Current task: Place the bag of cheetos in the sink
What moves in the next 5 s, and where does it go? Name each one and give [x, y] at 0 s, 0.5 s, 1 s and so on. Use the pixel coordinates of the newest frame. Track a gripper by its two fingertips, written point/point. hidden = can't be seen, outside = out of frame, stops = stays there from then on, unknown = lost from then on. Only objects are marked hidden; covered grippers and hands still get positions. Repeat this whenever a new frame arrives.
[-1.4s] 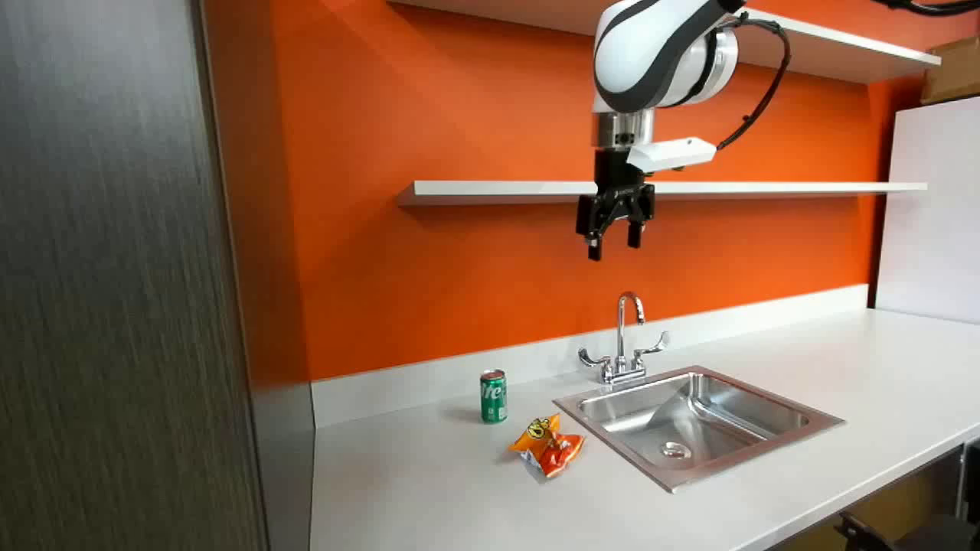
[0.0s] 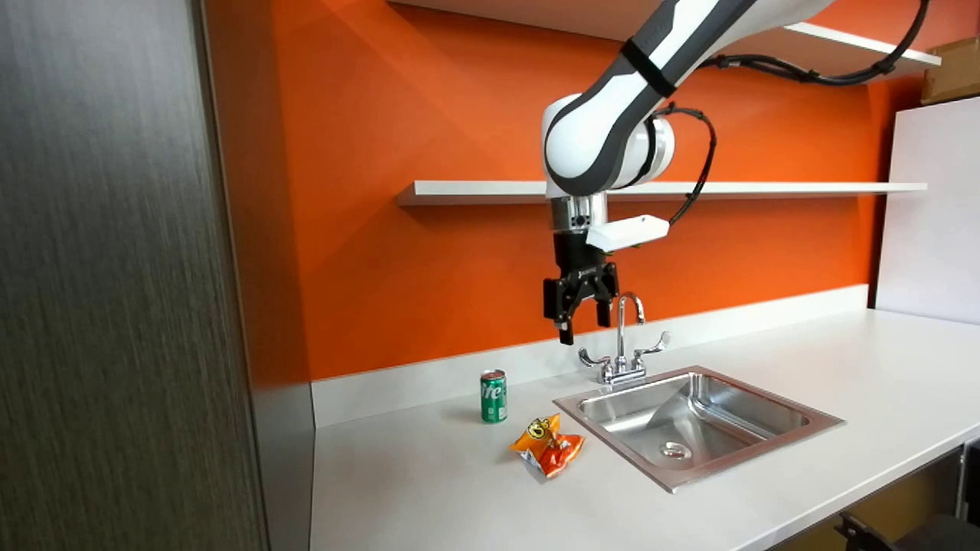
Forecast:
orange Cheetos bag: [547, 447] [547, 447] [547, 447] [547, 447] [547, 447] [547, 447] [547, 447] [549, 447] [548, 441] [545, 418] [563, 393]
gripper: [602, 325]/[570, 342] [584, 360]/[552, 378] [577, 383]/[546, 402] [573, 400]/[542, 420] [571, 414]/[541, 435] [570, 421]/[540, 442] [567, 424]/[539, 444] [559, 438]/[548, 445] [553, 438]/[553, 438] [544, 410]/[544, 410] [560, 390]/[560, 390]

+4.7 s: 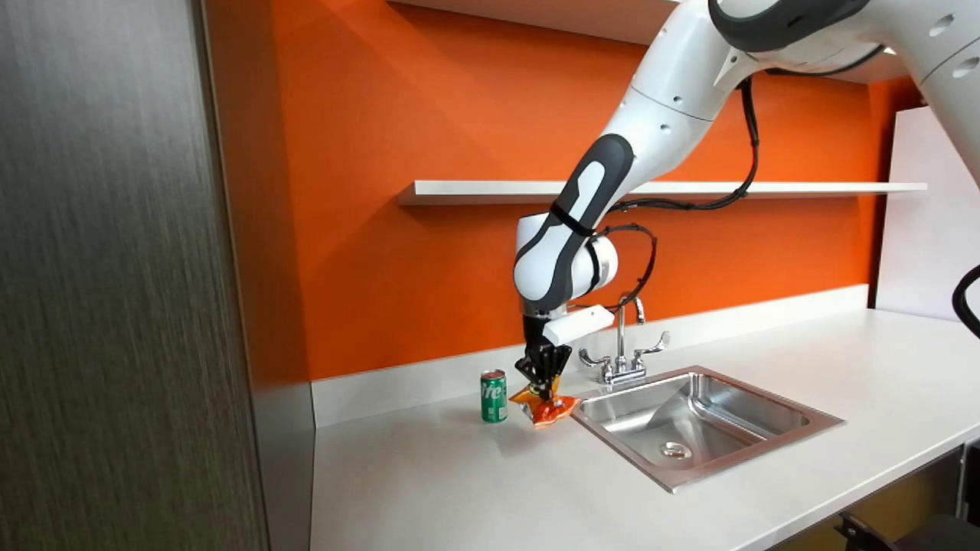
orange Cheetos bag: [544, 403] [579, 385] [629, 373] [656, 389] [663, 415] [665, 426] [667, 437] [667, 445] stops
gripper: [546, 398]/[546, 398] [581, 383]/[580, 383] [631, 371]/[631, 371] [657, 383]/[657, 384] [663, 411]/[663, 412] [665, 430]/[665, 430] [667, 440]/[666, 440] [671, 438]/[659, 443] [667, 415]/[637, 429] [661, 408]/[628, 422] [658, 395]/[622, 409]

